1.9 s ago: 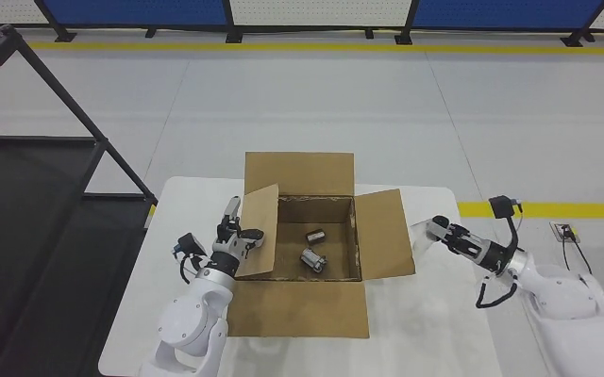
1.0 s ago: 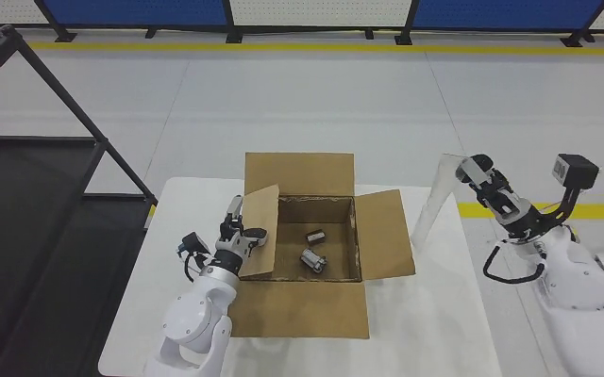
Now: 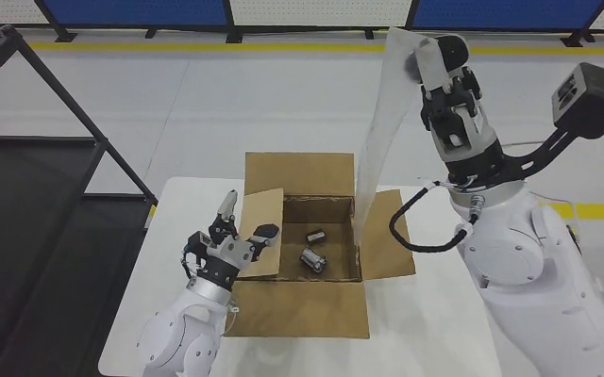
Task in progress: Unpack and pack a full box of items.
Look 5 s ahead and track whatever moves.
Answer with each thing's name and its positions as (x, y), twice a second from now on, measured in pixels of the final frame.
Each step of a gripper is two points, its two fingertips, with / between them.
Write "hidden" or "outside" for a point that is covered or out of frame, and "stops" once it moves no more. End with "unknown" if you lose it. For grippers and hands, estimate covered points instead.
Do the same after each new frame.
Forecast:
strip of clear tape: (382, 126) (377, 130) (366, 104) (364, 97) (350, 99) (297, 123) (190, 178) (93, 232) (69, 247) (82, 246) (83, 260)
robot's left gripper: (274, 229)/(228, 191) (286, 234)/(239, 192) (341, 238)/(305, 190) (336, 210)/(307, 179) (307, 187)/(307, 187) (214, 162)/(213, 162) (88, 171)/(87, 171) (3, 205)/(2, 205) (1, 223)/outside (18, 222)/(16, 222) (12, 241)/(11, 241)
robot's right gripper: (424, 42)/(424, 41) (422, 45)/(422, 45) (414, 17)/(414, 17) (406, 15)/(406, 15) (410, 12)/(410, 12) (423, 59)/(436, 61) (438, 105)/(455, 109) (415, 130)/(438, 141) (386, 219)/(417, 227) (367, 207)/(377, 216) (334, 191)/(349, 202)

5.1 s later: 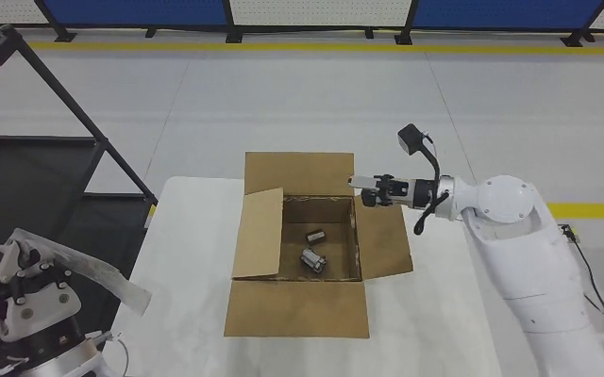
strip of clear tape: (82, 264) (98, 246) (92, 257) (85, 269) (82, 276) (79, 284) (84, 279) (95, 266) (106, 253) (104, 246) (99, 240)
robot's left gripper: (15, 241)/(14, 241) (40, 218)/(39, 219) (29, 230)/(28, 231) (25, 253)/(24, 254) (34, 246)/(33, 246) (15, 259)/(14, 259) outside (41, 261)/(40, 261) (56, 233)/(55, 234) (34, 206)/(32, 207) (90, 184)/(89, 184)
robot's right gripper: (350, 181)/(363, 194) (389, 208)/(409, 225) (333, 214)/(347, 224) (288, 223)/(318, 232) (291, 233)/(326, 235) (268, 219)/(300, 224) (243, 244)/(283, 243) (248, 243)/(285, 245) (302, 243)/(318, 239) (371, 292)/(386, 279) (368, 321)/(383, 307)

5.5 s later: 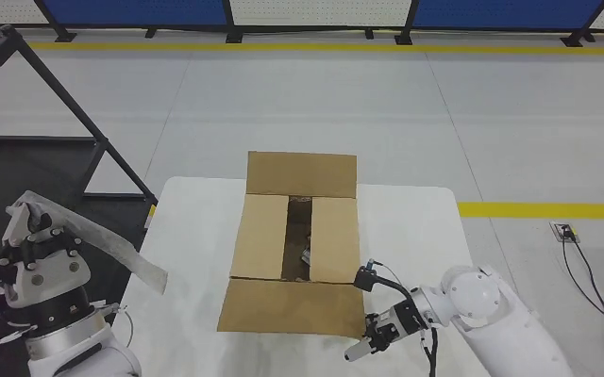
brown cardboard box: (295, 244) (296, 238) (296, 233) stops
strip of clear tape: (94, 234) (99, 244) (105, 253) (107, 258) (99, 262) (112, 261) (130, 258) (130, 263) (134, 262) (144, 259) (150, 258)
robot's left gripper: (25, 203)/(24, 203) (2, 229)/(1, 229) (43, 237)/(42, 237) (43, 235)/(42, 235) (35, 240)/(34, 241) (53, 245)/(52, 245) (82, 229)/(81, 229) (76, 241)/(75, 241) (76, 241)/(75, 241) (95, 234)/(94, 234) (95, 235)/(94, 235)
robot's right gripper: (348, 359)/(357, 331) (340, 283)/(345, 269) (320, 243)/(341, 238) (317, 245)/(340, 239) (320, 201)/(338, 202) (335, 169)/(356, 180) (331, 167)/(355, 181) (334, 161)/(362, 173) (333, 163)/(360, 175) (329, 166)/(358, 177) (332, 167)/(354, 179)

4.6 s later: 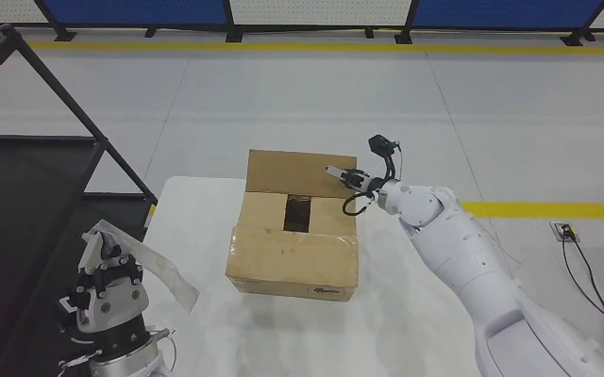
brown cardboard box: (295, 229) (295, 235) (294, 244) stops
strip of clear tape: (146, 258) (151, 258) (156, 257) (162, 255) (162, 254) (161, 254) (169, 249) (184, 239) (199, 228) (210, 202) (228, 172)
robot's left gripper: (98, 232)/(97, 232) (97, 233)/(96, 234) (106, 230)/(105, 230) (111, 227)/(110, 228) (115, 222)/(114, 223) (112, 224)/(111, 224) (118, 222)/(117, 222) (123, 225)/(122, 225) (155, 187)/(154, 187) (173, 180)/(172, 180) (212, 92)/(211, 92)
robot's right gripper: (326, 168)/(355, 180) (334, 168)/(353, 179) (342, 186)/(353, 193) (327, 206)/(348, 222) (325, 185)/(336, 216) (322, 203)/(338, 232) (323, 213)/(340, 240) (319, 217)/(339, 241) (320, 217)/(338, 216) (312, 232)/(333, 216) (304, 249)/(327, 207)

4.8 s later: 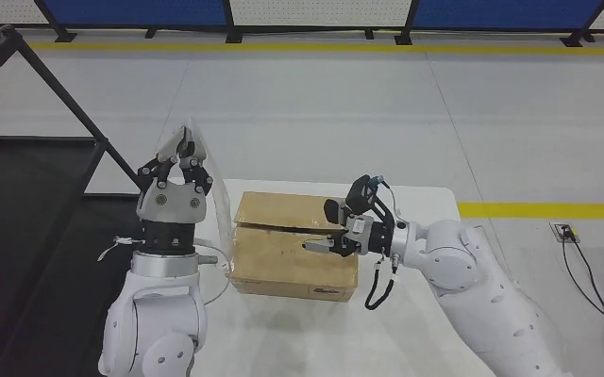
strip of clear tape: (216, 184) (247, 156) (277, 127) (284, 133) (284, 130) (284, 130) (277, 132) (269, 134) (272, 160) (279, 188) (289, 214)
robot's left gripper: (186, 128)/(185, 127) (247, 66)/(246, 65) (256, 57)/(255, 57) (269, 66)/(268, 66) (268, 60)/(267, 60) (271, 62)/(270, 62) (239, 65)/(238, 64) (221, 80)/(214, 79) (227, 118)/(127, 118) (180, 166)/(77, 170) (177, 185)/(75, 194)
robot's right gripper: (304, 249)/(327, 206) (293, 245)/(326, 200) (287, 239)/(326, 195) (274, 220)/(317, 182) (268, 221)/(314, 179) (273, 212)/(308, 181) (298, 194)/(298, 193) (304, 201)/(304, 201) (320, 187)/(320, 187) (320, 196)/(320, 195) (320, 199)/(320, 199)

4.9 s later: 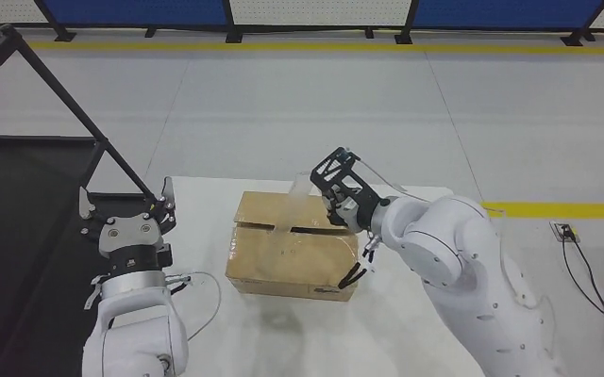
strip of clear tape: (289, 213) (291, 218) (293, 222) (289, 211) (295, 179) (307, 176) (307, 161) (303, 150) (309, 132) stops
robot's left gripper: (178, 185)/(77, 194) (169, 191)/(73, 184) (179, 214)/(102, 198) (186, 217)/(112, 199) (200, 231)/(144, 210) (221, 250)/(188, 220) (227, 243)/(212, 218) (235, 225)/(273, 232) (234, 223)/(286, 240) (237, 207)/(306, 239) (250, 194)/(317, 219)
robot's right gripper: (322, 199)/(322, 199) (321, 200)/(322, 200) (329, 217)/(330, 217) (315, 204)/(315, 204) (315, 169)/(315, 170) (326, 172)/(326, 172) (321, 147)/(321, 147) (330, 136)/(329, 136) (342, 113)/(342, 114) (342, 104)/(341, 105) (344, 113)/(344, 114)

